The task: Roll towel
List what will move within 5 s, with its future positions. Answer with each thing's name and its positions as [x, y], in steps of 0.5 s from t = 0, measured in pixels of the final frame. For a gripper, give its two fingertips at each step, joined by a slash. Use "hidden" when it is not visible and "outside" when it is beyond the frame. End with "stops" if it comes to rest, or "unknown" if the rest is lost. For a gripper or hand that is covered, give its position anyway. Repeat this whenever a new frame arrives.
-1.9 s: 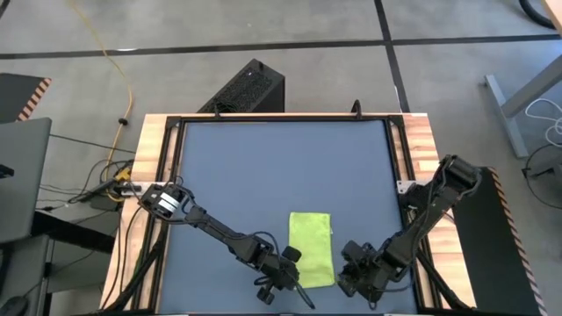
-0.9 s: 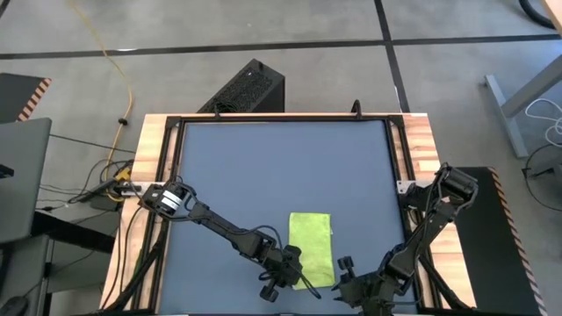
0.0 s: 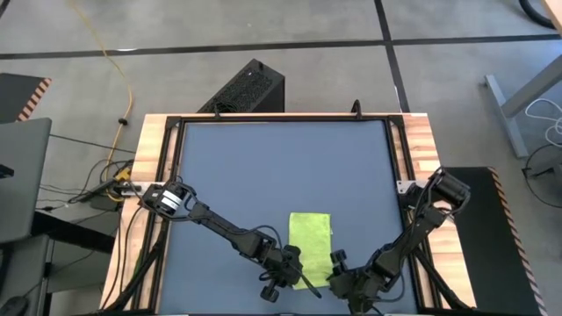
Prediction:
lime green towel: [311, 250] [311, 250] [316, 255] [320, 259] [322, 260] [322, 259] [321, 258] [321, 258] [321, 258] [323, 258] [328, 260]
robot's left gripper: [291, 286]/[291, 286] [291, 286]/[291, 286] [293, 289]/[293, 289] [295, 293]/[295, 293] [293, 294]/[293, 294] [297, 290]/[297, 292] [295, 297]/[288, 308] [299, 287]/[294, 298] [298, 286]/[293, 296] [295, 281]/[294, 285] [295, 284]/[295, 284]
robot's right gripper: [329, 290]/[326, 281] [330, 285]/[329, 279] [334, 288]/[333, 287] [341, 297]/[341, 297] [337, 296]/[337, 296] [335, 294]/[335, 294] [335, 294]/[335, 294] [334, 296]/[334, 296] [334, 296]/[334, 296] [334, 296]/[334, 296] [339, 300]/[339, 300]

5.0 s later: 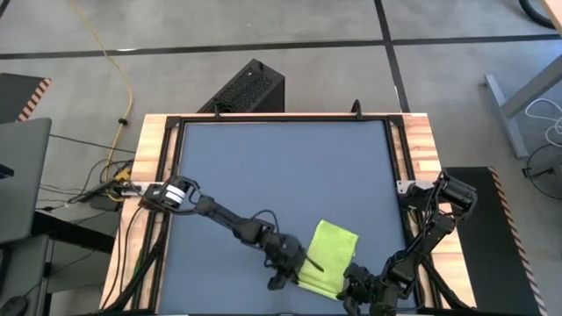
robot's left gripper: [295, 284]/[295, 284] [295, 275]/[295, 275] [291, 269]/[291, 269] [293, 263]/[293, 263] [294, 244]/[295, 248] [302, 257]/[301, 261] [311, 275]/[311, 275] [314, 269]/[314, 269] [314, 261]/[314, 261] [311, 263]/[311, 263] [305, 259]/[305, 259]
robot's right gripper: [339, 300]/[339, 300] [339, 295]/[339, 295] [336, 291]/[336, 291] [336, 289]/[336, 289] [335, 285]/[335, 285] [333, 280]/[333, 280] stops

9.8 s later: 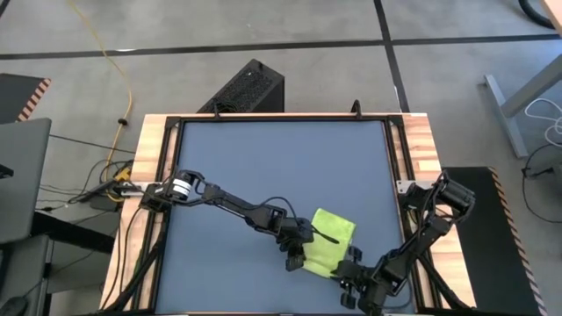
lime green towel: [328, 243] [331, 248] [333, 253] [335, 257] [335, 257] [335, 257] [335, 257] [333, 257] [331, 257] [334, 256] [338, 255]
robot's left gripper: [300, 260]/[300, 260] [306, 263]/[306, 264] [311, 272]/[309, 274] [309, 270]/[300, 278] [314, 267]/[304, 275] [309, 273]/[303, 277] [309, 272]/[306, 275] [303, 276]/[303, 276] [297, 272]/[297, 272] [301, 267]/[302, 267] [307, 263]/[307, 267]
robot's right gripper: [331, 280]/[332, 275] [337, 290]/[338, 289] [342, 293]/[342, 292] [341, 292]/[341, 291] [341, 292]/[341, 291] [341, 291]/[341, 290] [341, 291]/[341, 291] [342, 294]/[343, 293] [340, 293]/[341, 293] [345, 286]/[345, 285] [347, 283]/[348, 283]

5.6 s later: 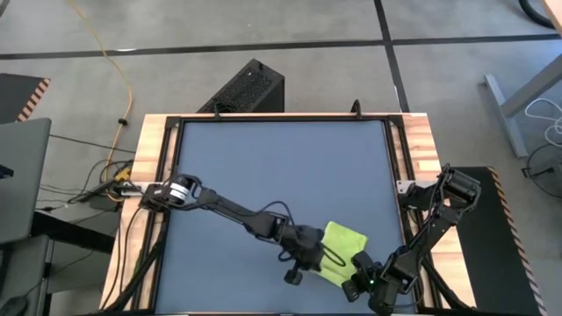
robot's left gripper: [321, 274]/[320, 274] [322, 277]/[322, 277] [326, 279]/[326, 279] [323, 271]/[323, 271] [320, 272]/[320, 272] [322, 268]/[322, 268] [323, 265]/[323, 265] stops
robot's right gripper: [346, 280]/[346, 280] [345, 280]/[346, 280] [345, 280]/[346, 280] [345, 280]/[346, 280] [344, 281]/[346, 280] [345, 280]/[351, 278] [344, 287]/[350, 280] [340, 293]/[342, 282] [343, 287]/[345, 275] [346, 280]/[348, 272] [343, 290]/[344, 289]

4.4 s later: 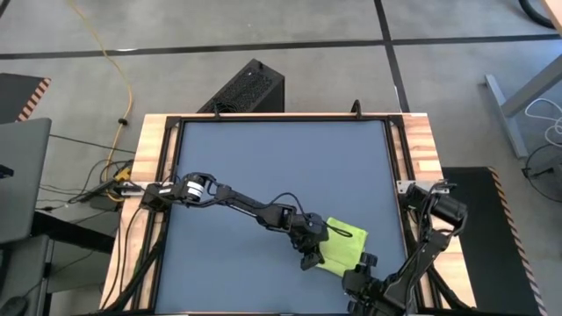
lime green towel: [341, 248] [337, 259] [335, 268] stops
robot's left gripper: [321, 260]/[321, 260] [324, 262]/[324, 262] [324, 282]/[324, 282] [322, 288]/[321, 289] [321, 281]/[312, 290] [317, 280]/[310, 287] [311, 276]/[311, 276] [304, 273]/[304, 273] [306, 271]/[305, 274] [313, 283]/[306, 289] [320, 279]/[313, 285]
robot's right gripper: [346, 281]/[349, 271] [345, 284]/[345, 283] [341, 300]/[342, 299] [340, 305]/[341, 304] stops

